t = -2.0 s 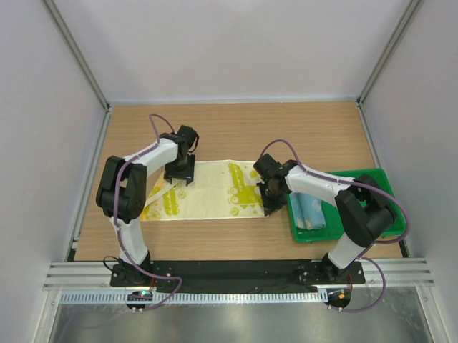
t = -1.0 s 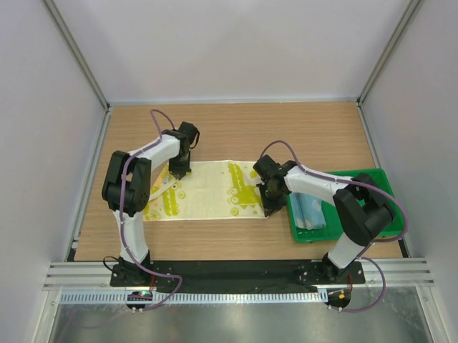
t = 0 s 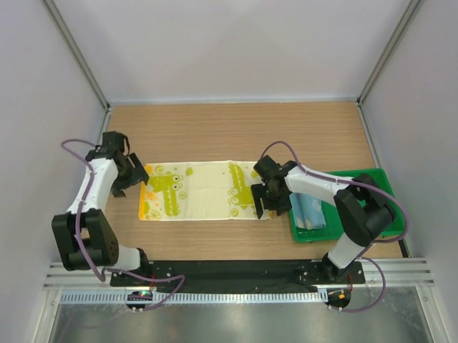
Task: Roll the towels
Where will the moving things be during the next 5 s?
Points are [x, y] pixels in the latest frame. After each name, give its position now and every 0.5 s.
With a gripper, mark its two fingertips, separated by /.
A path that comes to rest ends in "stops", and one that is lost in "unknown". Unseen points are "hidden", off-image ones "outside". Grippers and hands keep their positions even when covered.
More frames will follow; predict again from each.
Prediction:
yellow-green patterned towel: [206, 191] [206, 191] [206, 191] [206, 191] [204, 191] [203, 191] [203, 192] [202, 191] [198, 185] [198, 179] [198, 179]
robot's left gripper: [127, 195]/[145, 184] [140, 217]/[152, 200] [135, 220]/[142, 209] [137, 218]/[141, 212] [140, 211]/[140, 211] [135, 210]/[135, 210] [136, 209]/[136, 209] [133, 200]/[133, 200] [132, 183]/[132, 183] [133, 177]/[133, 177] [132, 171]/[132, 171]
robot's right gripper: [259, 217]/[277, 214] [261, 210]/[279, 207] [260, 209]/[278, 206] [259, 211]/[276, 209] [260, 213]/[276, 211] [261, 217]/[272, 216] [265, 218]/[265, 218] [268, 210]/[268, 210] [263, 186]/[263, 186] [261, 173]/[261, 173] [259, 168]/[259, 168]

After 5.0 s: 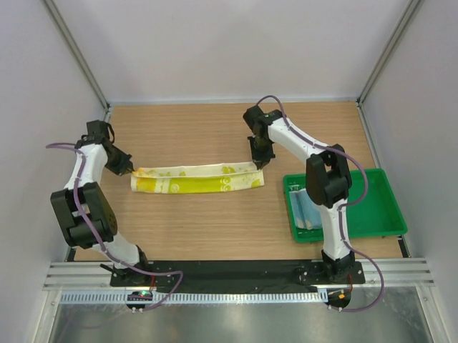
robot's left gripper: [132, 171]/[132, 171] [131, 166]/[136, 158] [130, 169]/[141, 157] [153, 192]/[160, 184] [150, 196]/[154, 189] [144, 198]/[146, 194] [139, 200]/[139, 198] [137, 200]/[138, 197] [132, 200]/[137, 188] [133, 190]/[140, 177] [134, 190]/[141, 177]
robot's right gripper: [259, 168]/[259, 168] [256, 155]/[270, 156] [252, 165]/[257, 165] [224, 180]/[224, 180] [239, 187]/[239, 187] [241, 188]/[241, 188] [243, 189]/[243, 189] [260, 187]/[260, 187] [263, 166]/[272, 169] [259, 184]/[271, 189] [259, 185]/[266, 187]

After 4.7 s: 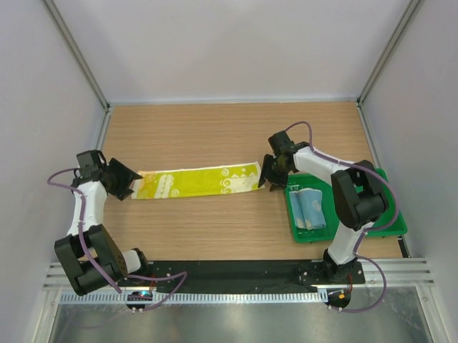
yellow-green patterned towel: [199, 181] [201, 180] [206, 179] [206, 179] [204, 179] [198, 179] [193, 183] stops
robot's left gripper: [134, 190]/[141, 177] [134, 190]/[142, 177] [142, 189]/[150, 178] [142, 189]/[154, 180] [141, 189]/[153, 180] [138, 188]/[150, 179] [135, 188]/[147, 179] [135, 188]/[147, 179] [157, 193]/[168, 187] [165, 190]/[175, 184] [174, 186]/[174, 186]
robot's right gripper: [259, 186]/[270, 190] [262, 186]/[263, 186] [275, 174]/[275, 174] [271, 160]/[271, 160] [231, 154]/[231, 154] [200, 160]/[200, 160] [179, 175]/[179, 175] [175, 197]/[195, 192] [203, 175]/[218, 174] [219, 194]/[228, 193] [222, 196]/[227, 196]

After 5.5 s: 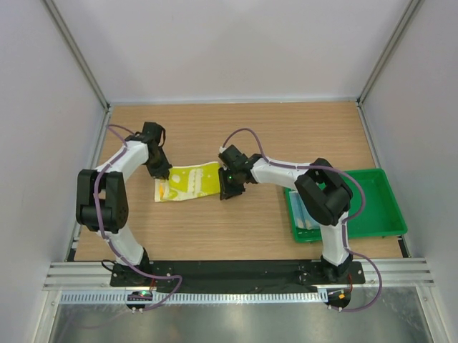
robot's left gripper: [167, 178]/[167, 178] [155, 183]/[163, 179] [173, 194]/[180, 191] [169, 198]/[174, 196] [166, 193]/[172, 190] [178, 169]/[205, 170] [218, 186]/[228, 189] [217, 195]/[225, 199] [217, 195]/[222, 198] [217, 201]/[217, 201] [214, 205]/[214, 205]
robot's right gripper: [221, 199]/[226, 198] [223, 199]/[228, 198] [217, 179]/[218, 179] [224, 190]/[225, 191] [243, 208]/[244, 208] [245, 186]/[267, 186] [261, 183]/[284, 186] [273, 173]/[299, 177] [273, 176]/[299, 180] [258, 177]/[282, 181] [233, 168]/[254, 177]

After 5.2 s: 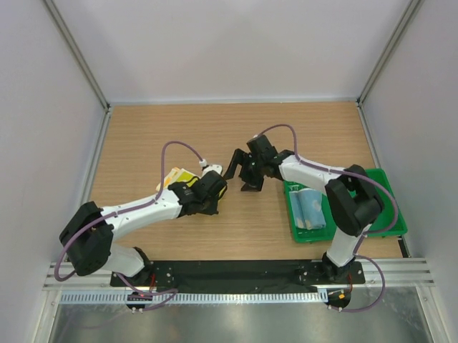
yellow-green patterned towel: [192, 188] [192, 189] [193, 191] [196, 192] [200, 197] [198, 198] [196, 198] [196, 198] stops
robot's left gripper: [213, 208]/[213, 208] [213, 209]/[213, 209] [212, 210]/[212, 210] [213, 214]/[213, 214] [222, 216]/[222, 216] [214, 215]/[214, 215] [210, 215]/[210, 215] [210, 215]/[210, 215] [207, 215]/[209, 215] [197, 217]/[199, 217] [189, 211]/[196, 210]
robot's right gripper: [223, 180]/[241, 189] [218, 197]/[226, 201] [225, 195]/[225, 195] [227, 190]/[243, 194] [246, 173]/[264, 176] [240, 181]/[255, 183] [226, 195]/[227, 195] [220, 204]/[220, 204] [220, 201]/[220, 201] stops

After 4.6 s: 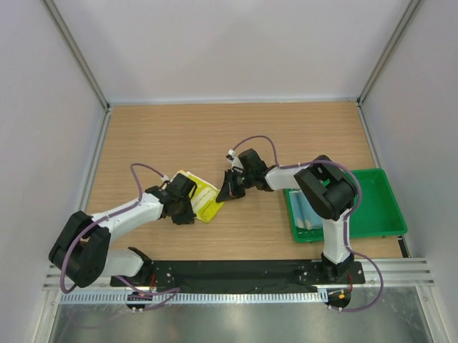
yellow-green patterned towel: [194, 196] [194, 195] [194, 195] [194, 194] [195, 194] [200, 200] [210, 209] [210, 210] [206, 209] [202, 209] [201, 209]
robot's left gripper: [191, 221]/[193, 221] [195, 206]/[202, 206] [213, 212]/[220, 214] [207, 214]/[218, 217] [208, 215]/[208, 215] [220, 219]/[220, 219] [229, 227]/[229, 227] [230, 221]/[230, 221] [223, 222]/[223, 222] [217, 223]/[217, 223] [217, 223]/[217, 223]
robot's right gripper: [218, 200]/[218, 200] [218, 199]/[218, 199] [218, 199]/[218, 199] [218, 199]/[218, 199] [218, 199]/[218, 199] [224, 194]/[224, 194] [242, 182]/[242, 182] [248, 186]/[252, 186] [244, 195]/[248, 196] [228, 203]/[240, 204] [218, 205]/[230, 205]

